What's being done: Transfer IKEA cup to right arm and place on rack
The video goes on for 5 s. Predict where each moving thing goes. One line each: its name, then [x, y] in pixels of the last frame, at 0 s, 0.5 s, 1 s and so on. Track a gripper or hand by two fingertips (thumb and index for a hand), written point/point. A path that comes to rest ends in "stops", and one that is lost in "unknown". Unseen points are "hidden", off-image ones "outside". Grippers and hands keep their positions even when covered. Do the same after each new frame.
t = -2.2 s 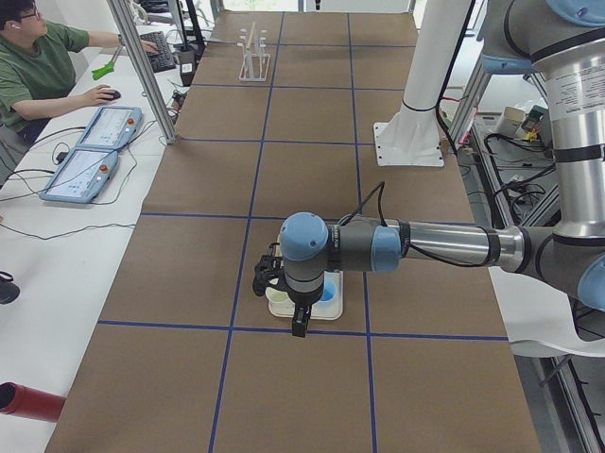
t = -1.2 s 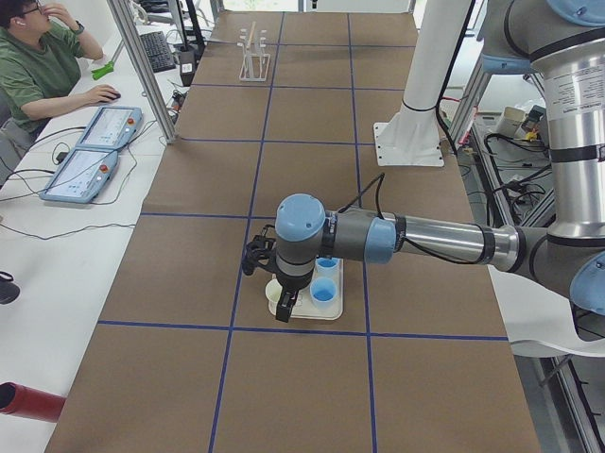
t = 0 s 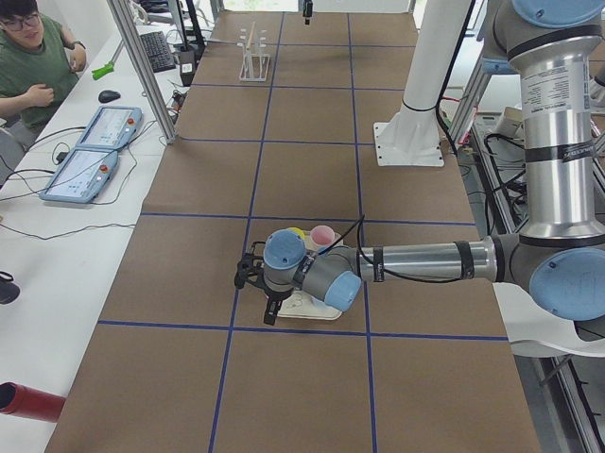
cream cup: hidden [278, 295] [278, 295] [278, 295] [278, 295] hidden hidden hidden hidden hidden [256, 279]
hand on the left: [47, 86]/[53, 93] [16, 126]/[22, 137] [16, 139]/[24, 147] [22, 145]/[27, 153] [29, 144]/[29, 153] [37, 134]/[32, 145] [42, 126]/[38, 136] [44, 120]/[45, 127] [48, 113]/[52, 119] [52, 110]/[56, 116] [56, 107]/[59, 112]
hand on the right: [72, 64]/[74, 71] [75, 69]/[80, 73] outside outside outside outside outside outside outside outside [79, 43]/[89, 43]
robot's left gripper: [271, 318]/[281, 288] [273, 316]/[280, 286] [270, 316]/[276, 287] [268, 314]/[274, 287] [271, 310]/[276, 293] [275, 306]/[277, 296] [276, 302]/[276, 301] [276, 300]/[277, 299] [275, 300]/[276, 299] [263, 295]/[263, 294] [249, 283]/[249, 283]

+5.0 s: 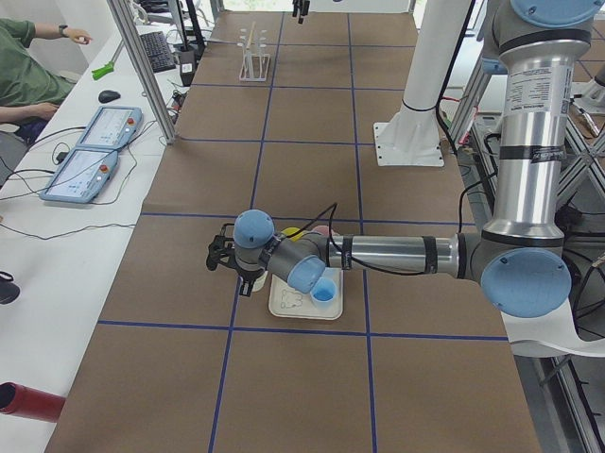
cream cup: [256, 279] [250, 270] [250, 260] [247, 246] [237, 222] [227, 199] [225, 178] [226, 159] hidden hidden hidden
hand on the right: [80, 43]/[90, 43] [62, 37]/[72, 38] outside outside outside outside outside outside outside outside outside
robot's left gripper: [250, 284]/[250, 283] [244, 275]/[244, 275] [245, 265]/[246, 264] [244, 254]/[244, 253] [235, 234]/[235, 234] [228, 204]/[228, 203] [225, 182]/[225, 181] [230, 164]/[230, 163] [234, 153]/[234, 152] [241, 138]/[241, 137] [262, 120]/[261, 120]
robot's right gripper: [300, 25]/[295, 19] [291, 24]/[283, 18] [284, 22]/[275, 16] [280, 25]/[269, 19] [281, 39]/[268, 33] [278, 49]/[263, 41] [280, 57]/[264, 48] [285, 66]/[269, 57] [289, 75]/[273, 65] [296, 82]/[278, 71] [296, 84]/[277, 73]

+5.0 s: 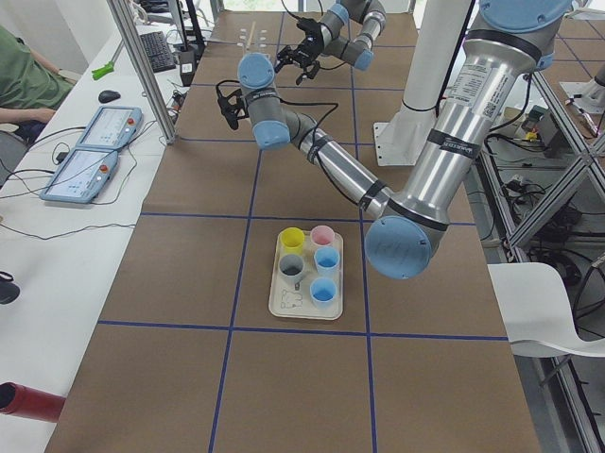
hand on the left: [52, 110]/[57, 115] [52, 110]/[57, 115] [52, 110]/[57, 115] [51, 112]/[54, 118] [48, 116]/[49, 124] [36, 125]/[39, 133] [23, 135]/[28, 143] [16, 140]/[22, 148] [19, 137]/[22, 146] [22, 135]/[23, 143] [23, 133]/[22, 142]
hand on the right: outside outside [77, 72]/[84, 73] [75, 75]/[81, 77] [72, 82]/[75, 86] outside outside outside outside outside outside
robot's left gripper: [260, 122]/[260, 121] [278, 102]/[278, 101] [278, 86]/[278, 85] [280, 83]/[279, 82] [283, 81]/[282, 80] [282, 80]/[282, 79] [283, 79]/[283, 79] [284, 78]/[283, 77] [288, 86]/[278, 65] [282, 88]/[271, 63] [262, 117]/[254, 90]
robot's right gripper: [297, 84]/[277, 73] [293, 84]/[274, 73] [296, 85]/[277, 75] [299, 86]/[279, 75] [299, 86]/[279, 74] [299, 86]/[279, 73] [296, 86]/[278, 74] [292, 85]/[278, 75] [291, 86]/[277, 76] [282, 90]/[270, 80] [269, 87]/[258, 75]

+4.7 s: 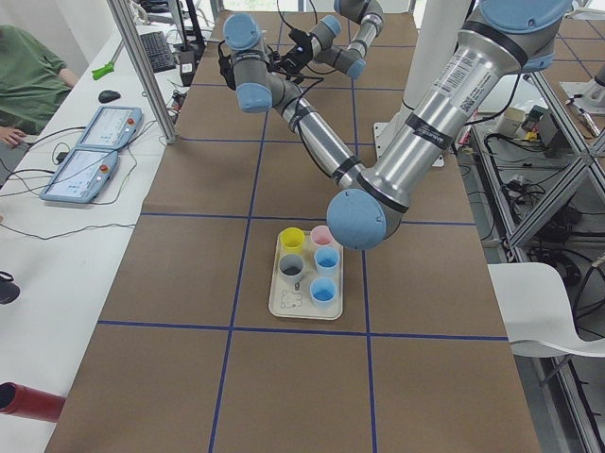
cream cup: hidden [254, 67] [248, 55] [240, 41] [233, 29] [233, 25] [233, 25] [234, 30] [235, 36] [236, 41] [237, 46]
robot's left gripper: [274, 94]/[264, 68] [255, 136]/[250, 109] [238, 185]/[241, 159] [237, 223]/[245, 197] [241, 237]/[249, 211] [246, 246]/[254, 217] [251, 248]/[259, 219] stops
robot's right gripper: [276, 91]/[264, 80] [266, 80]/[256, 68] [258, 66]/[249, 53] [249, 50]/[240, 37] [243, 29]/[233, 18] [239, 15]/[229, 11] [236, 13]/[226, 16] [236, 18]/[227, 22] [238, 24]/[229, 28] [239, 31]/[230, 36] [240, 35]/[230, 40]

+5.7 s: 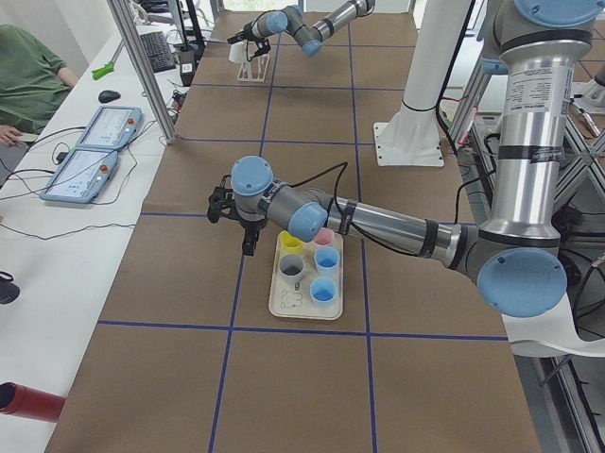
grey cup: [291, 269] [291, 269] [291, 269] [291, 269] [291, 269] [291, 269] [291, 269] [287, 269] [283, 269] [278, 269] [263, 223]
robot's left gripper: [251, 249]/[258, 221] [251, 250]/[259, 221] [245, 257]/[256, 229] [251, 281]/[263, 254] [273, 281]/[282, 254] [283, 291]/[287, 265] [284, 292]/[288, 268] [292, 281]/[293, 276] [297, 275]/[297, 274] [280, 277]/[280, 276] [256, 235]/[256, 234]
robot's right gripper: [243, 36]/[230, 42] [239, 30]/[225, 34] [244, 39]/[229, 30] [254, 56]/[241, 40] [265, 69]/[254, 54] [270, 72]/[259, 58] [270, 73]/[261, 59] stops

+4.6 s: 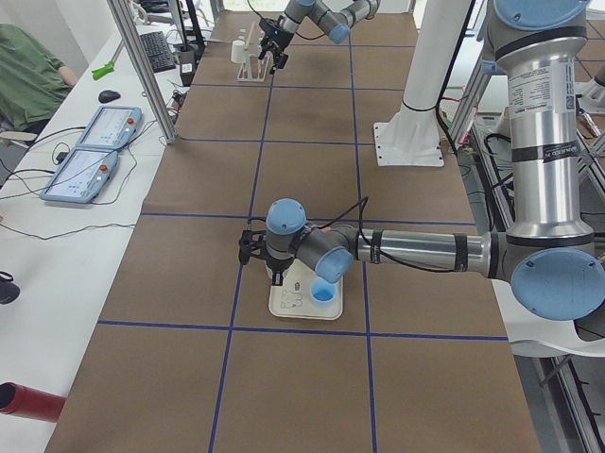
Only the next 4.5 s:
grey cup: [278, 269] [261, 217] [250, 183] hidden hidden hidden hidden hidden hidden hidden
robot's left gripper: [277, 275]/[277, 274] [255, 228]/[255, 227] [251, 170]/[251, 169] [253, 125]/[253, 124] [265, 98]/[265, 98] [272, 87]/[272, 87] [278, 82]/[278, 81] [285, 81]/[285, 80] stops
robot's right gripper: [271, 75]/[261, 61] [271, 77]/[260, 64] [272, 79]/[259, 67] [280, 84]/[265, 72] [288, 86]/[270, 73] [294, 87]/[276, 73] [299, 91]/[280, 77] stops

